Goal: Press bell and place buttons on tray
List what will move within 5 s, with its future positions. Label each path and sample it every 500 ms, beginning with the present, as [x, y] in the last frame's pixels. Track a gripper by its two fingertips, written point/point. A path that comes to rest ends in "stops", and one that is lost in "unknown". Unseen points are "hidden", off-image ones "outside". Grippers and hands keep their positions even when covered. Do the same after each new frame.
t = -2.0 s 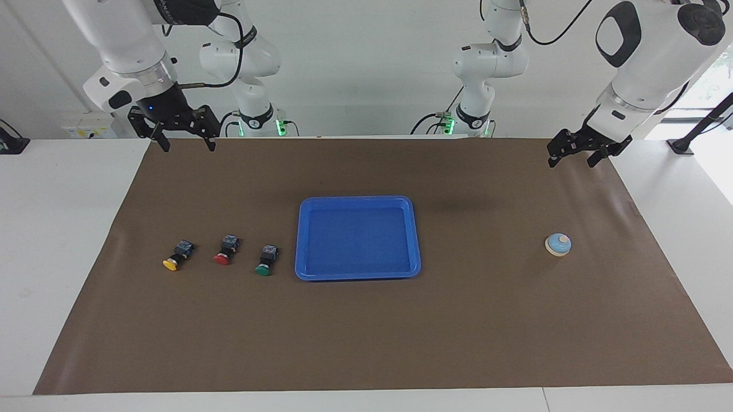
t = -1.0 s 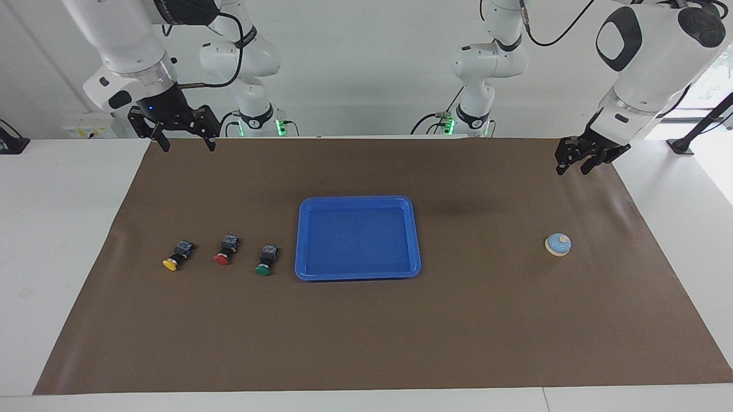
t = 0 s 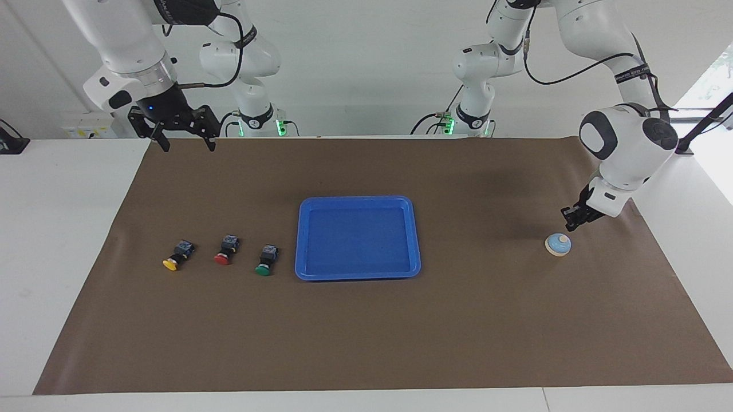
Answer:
green push button: [267, 260] [267, 260] [267, 260] [267, 260] [267, 260] [267, 260] [267, 260] [267, 260] [267, 260] [268, 258] [286, 248]
robot's left gripper: [574, 228]/[574, 228] [570, 237]/[570, 237] [566, 228]/[580, 226] [560, 173]/[594, 171] [553, 167]/[587, 166] [547, 167]/[582, 167] [545, 165]/[580, 166] [547, 163]/[583, 164] stops
robot's right gripper: [168, 147]/[211, 147] [168, 147]/[211, 147] [168, 147]/[211, 147] [168, 147]/[211, 147] [166, 146]/[208, 146] [186, 161]/[227, 160] [233, 212]/[268, 212] [249, 243]/[280, 245] [253, 254]/[282, 255] [261, 256]/[274, 257] [282, 242]/[297, 242]

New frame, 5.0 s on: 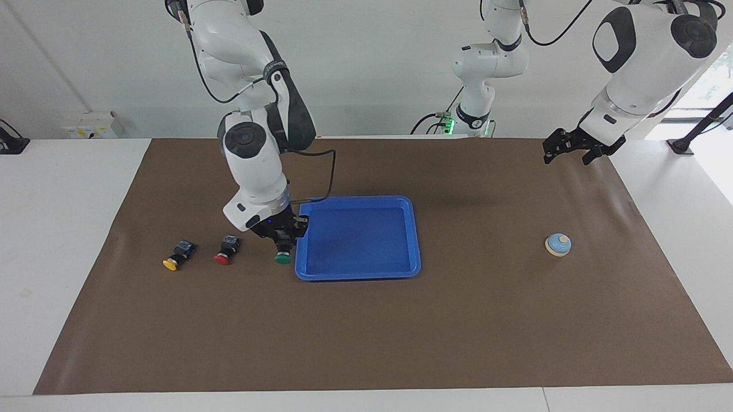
green push button: [283, 248] [319, 246] [325, 244] stops
red push button: [227, 250] [227, 250] [227, 250] [227, 250] [227, 250] [227, 250] [225, 250] [236, 245] [278, 234] [324, 226] [349, 231]
robot's right gripper: [278, 243]/[293, 243] [313, 242]/[328, 242] [321, 241]/[334, 242] [305, 229]/[335, 233] [237, 229]/[270, 235] [209, 240]/[238, 249] [212, 245]/[238, 252] [222, 248]/[235, 251] [255, 236]/[270, 237] [323, 220]/[338, 220] [346, 235]/[359, 235]

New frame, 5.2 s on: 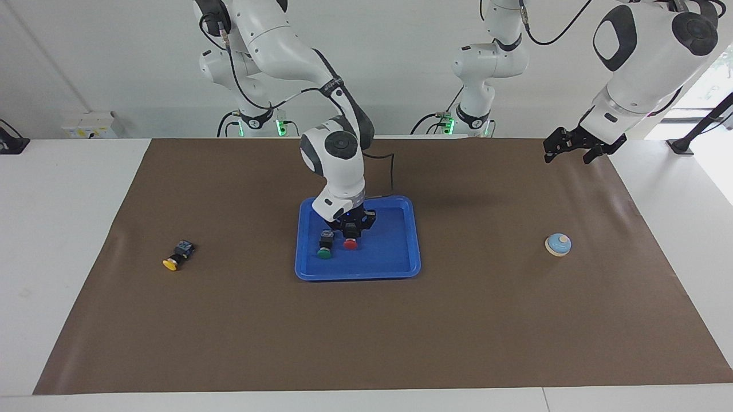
yellow push button: [179, 255] [179, 255] [179, 255] [179, 255] [179, 255] [179, 255] [179, 254] [196, 248] [261, 237] [352, 227] [380, 234]
robot's right gripper: [346, 236]/[359, 235] [335, 228]/[360, 229] [272, 218]/[306, 222] [177, 236]/[211, 242] [164, 240]/[194, 248] [167, 252]/[195, 260] [178, 253]/[191, 257] [183, 247]/[197, 250] [264, 233]/[280, 235] [355, 225]/[369, 226] [375, 235]/[388, 237]

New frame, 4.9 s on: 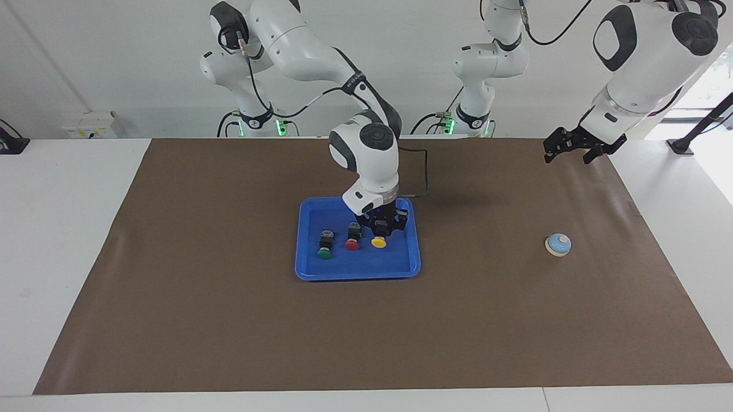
robot's left gripper: [551, 159]/[587, 159] [551, 159]/[587, 159] [551, 159]/[587, 159] [551, 159]/[587, 159] [551, 159]/[587, 159] [551, 159]/[587, 159] [551, 159]/[587, 159] [551, 159]/[587, 159] [551, 159]/[587, 159] [551, 159]/[587, 159] [566, 168]/[584, 168]
robot's right gripper: [376, 233]/[390, 235] [376, 235]/[389, 236] [361, 226]/[391, 232] [291, 221]/[325, 226] [216, 204]/[254, 202] [189, 154]/[230, 152] [184, 150]/[226, 148] stops

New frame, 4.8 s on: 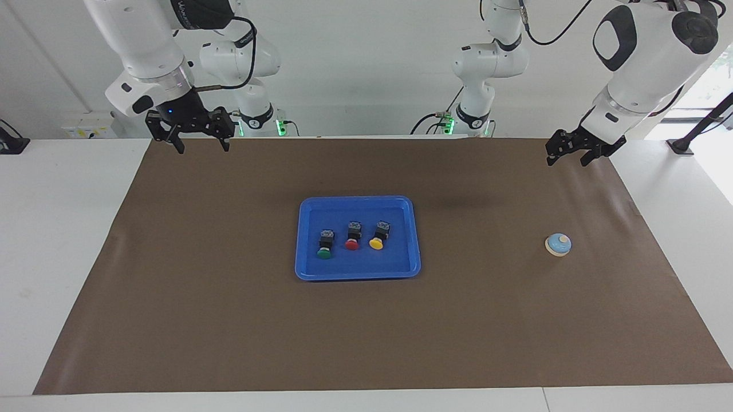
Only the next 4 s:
robot's left gripper: [553, 161]/[585, 161] [587, 185]/[588, 185] [582, 228]/[582, 228] [572, 240]/[572, 240] [567, 236]/[572, 235] [554, 197]/[587, 195] [553, 168]/[587, 167] [560, 170]/[595, 169] [563, 174]/[599, 173]

